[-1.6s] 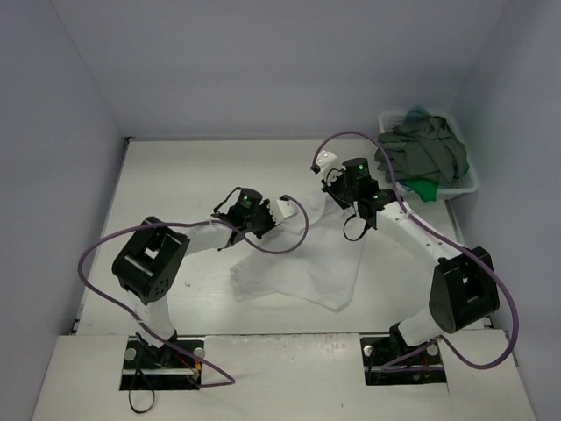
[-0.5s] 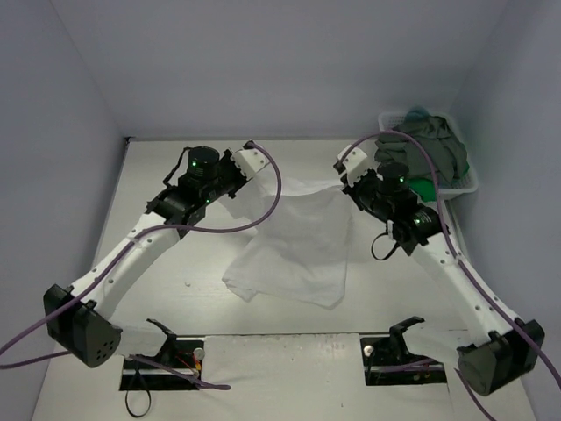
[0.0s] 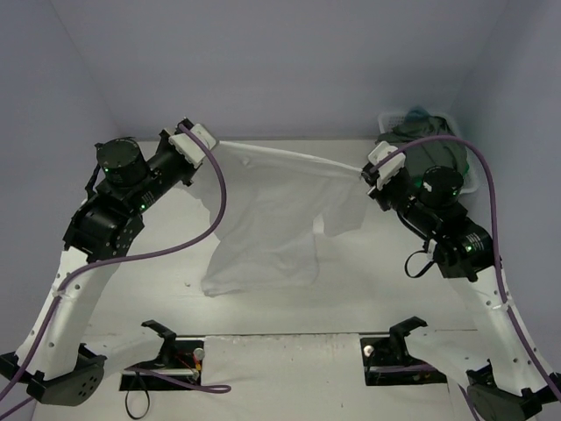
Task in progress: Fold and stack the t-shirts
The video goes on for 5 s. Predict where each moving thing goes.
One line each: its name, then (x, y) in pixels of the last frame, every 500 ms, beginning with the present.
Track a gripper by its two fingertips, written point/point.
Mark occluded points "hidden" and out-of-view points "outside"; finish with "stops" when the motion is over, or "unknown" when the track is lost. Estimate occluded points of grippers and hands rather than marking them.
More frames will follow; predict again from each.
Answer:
white t-shirt: (273, 209) (275, 210) (277, 212) (279, 213) (282, 130) (280, 180) (270, 197) (274, 239) (285, 252) stops
robot's left gripper: (208, 139)/(208, 139) (196, 132)/(196, 132) (195, 162)/(195, 162) (239, 135)/(239, 135) (217, 53)/(217, 53) (202, 150)/(202, 150) (181, 123)/(181, 123) (150, 180)/(150, 180) (201, 166)/(201, 166) (229, 168)/(229, 168) (228, 174)/(228, 174)
robot's right gripper: (360, 174)/(360, 174) (382, 157)/(382, 157) (379, 172)/(379, 172) (344, 150)/(344, 150) (363, 99)/(363, 99) (367, 152)/(367, 152) (385, 155)/(385, 155) (413, 181)/(413, 181) (375, 160)/(375, 160) (324, 176)/(324, 176) (319, 183)/(325, 179)

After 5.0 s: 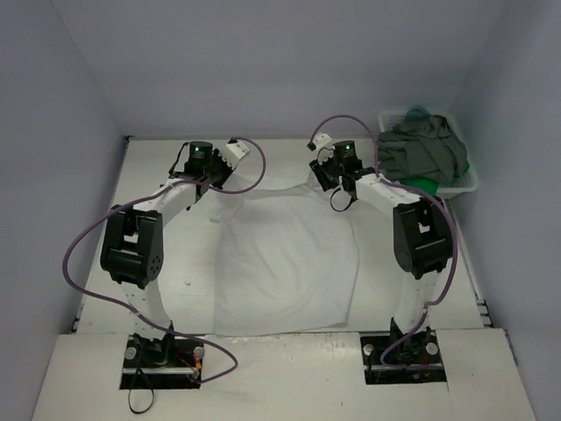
white t-shirt: (285, 253) (284, 252) (282, 250) (274, 247) (272, 236) (276, 219) (279, 212) (279, 211) (283, 214) (288, 217) (289, 218)
robot's left gripper: (228, 174)/(228, 174) (226, 170)/(226, 170) (219, 173)/(219, 173) (206, 172)/(206, 172) (183, 183)/(183, 183) (175, 196)/(175, 196) (174, 219)/(174, 219) (177, 223)/(177, 223) (184, 196)/(198, 203) (209, 228)/(217, 239) (218, 206)/(225, 214)
robot's right gripper: (319, 183)/(325, 179) (315, 197)/(319, 194) (296, 276)/(297, 270) (270, 303)/(269, 300) (282, 289)/(282, 288) (323, 259)/(324, 258) (345, 244)/(347, 239) (349, 235)/(355, 227) (350, 253)/(356, 244) (328, 267)/(332, 258) (330, 280)/(330, 280)

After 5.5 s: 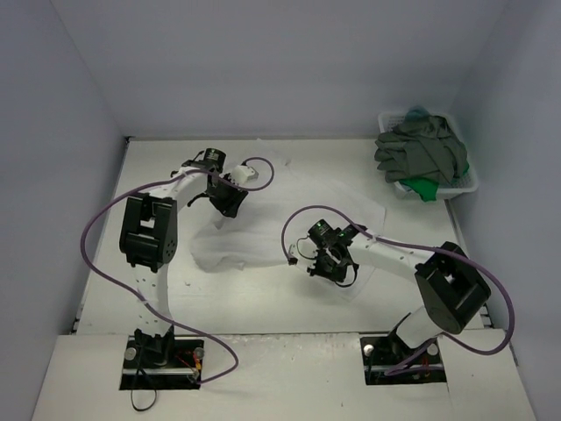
white t-shirt: (289, 218) (289, 218) (284, 214) (278, 210) stops
robot's left gripper: (229, 210)/(235, 216) (232, 207)/(236, 211) (227, 187)/(229, 189) (217, 179)/(220, 182) (197, 176)/(214, 185) (190, 186)/(208, 197) (187, 219)/(199, 237) (189, 231)/(199, 250) (190, 235)/(199, 253) (194, 242)/(202, 260) (210, 249)/(216, 269)
robot's right gripper: (334, 285)/(334, 285) (334, 285)/(334, 285) (334, 286)/(334, 286) (333, 287)/(334, 283) (317, 262)/(320, 254) (327, 255)/(330, 248) (326, 287)/(329, 275) (336, 297)/(337, 284) (335, 301)/(336, 287) (336, 298)/(336, 298) (336, 297)/(336, 297)

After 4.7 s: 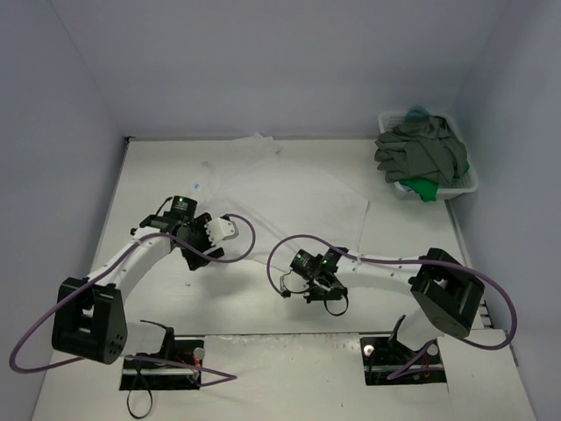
white t-shirt: (275, 210) (275, 210) (275, 210) (275, 210) (275, 210) (272, 205) (266, 207) (260, 226) (273, 212) (285, 178) (294, 141)
robot's left gripper: (198, 244)/(205, 263) (213, 260)/(218, 279) (215, 250)/(220, 269) (218, 257)/(221, 265) (215, 250)/(215, 250) (197, 217)/(197, 217) (186, 193)/(186, 193) (171, 166)/(171, 166) (183, 121)/(183, 121) (210, 97)/(210, 97) (180, 96)/(180, 96)
robot's right gripper: (336, 298)/(336, 298) (336, 297)/(336, 297) (336, 297)/(336, 297) (336, 297)/(336, 297) (336, 281)/(336, 281) (338, 253)/(338, 253) (350, 215)/(350, 215) (371, 173)/(371, 173) (362, 152)/(362, 152) (372, 124)/(372, 124) (395, 129)/(395, 129)

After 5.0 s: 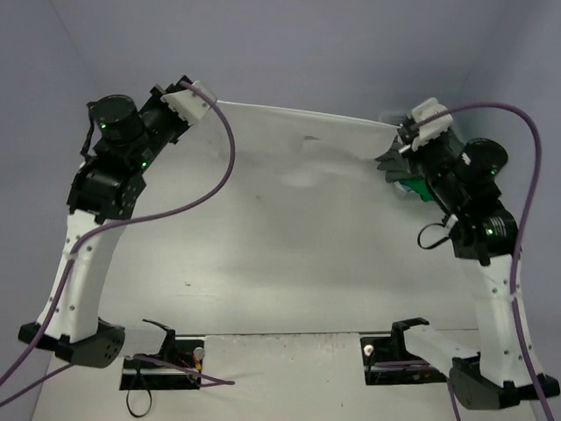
white t-shirt: (294, 142) (329, 244) (349, 311) (346, 315) (346, 312) (345, 308) (346, 305) (346, 297) (331, 263) (310, 238) (277, 222)
robot's left gripper: (180, 96)/(180, 96) (136, 140)/(136, 140) (185, 198)/(185, 199) (264, 225)/(264, 226) (323, 255)/(324, 267) (351, 281)/(351, 295) (360, 275)/(361, 289) (363, 276)/(363, 278) (334, 233)/(334, 233) (265, 188)/(265, 188) (202, 153)/(202, 153)
robot's right gripper: (395, 130)/(395, 130) (403, 181)/(403, 181) (379, 209)/(379, 209) (380, 204)/(380, 204) (395, 189)/(395, 189) (399, 188)/(399, 188) (402, 187)/(402, 187) (401, 188)/(401, 188) (398, 192)/(398, 192) (394, 190)/(394, 190) (389, 193)/(389, 193)

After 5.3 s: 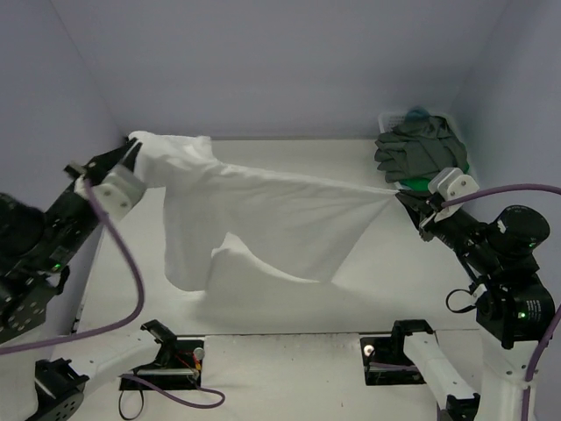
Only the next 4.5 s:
white t-shirt: (256, 210) (366, 272) (370, 271) (372, 268) (374, 268) (374, 268) (374, 268) (374, 266) (336, 241) (313, 230)
robot's left gripper: (146, 139)/(146, 139) (163, 189)/(164, 189) (265, 220)/(267, 224) (336, 256)/(337, 260) (371, 265)/(373, 269) (377, 277)/(378, 282) (378, 281)/(379, 284) (366, 274)/(366, 274) (292, 173)/(292, 173) (282, 177)/(282, 177)
robot's right gripper: (392, 189)/(392, 189) (386, 193)/(386, 193) (385, 196)/(385, 196) (391, 187)/(391, 187) (400, 182)/(400, 182) (403, 182)/(403, 182) (404, 182)/(404, 182) (404, 182)/(404, 182) (400, 183)/(400, 183) (391, 189)/(391, 189)

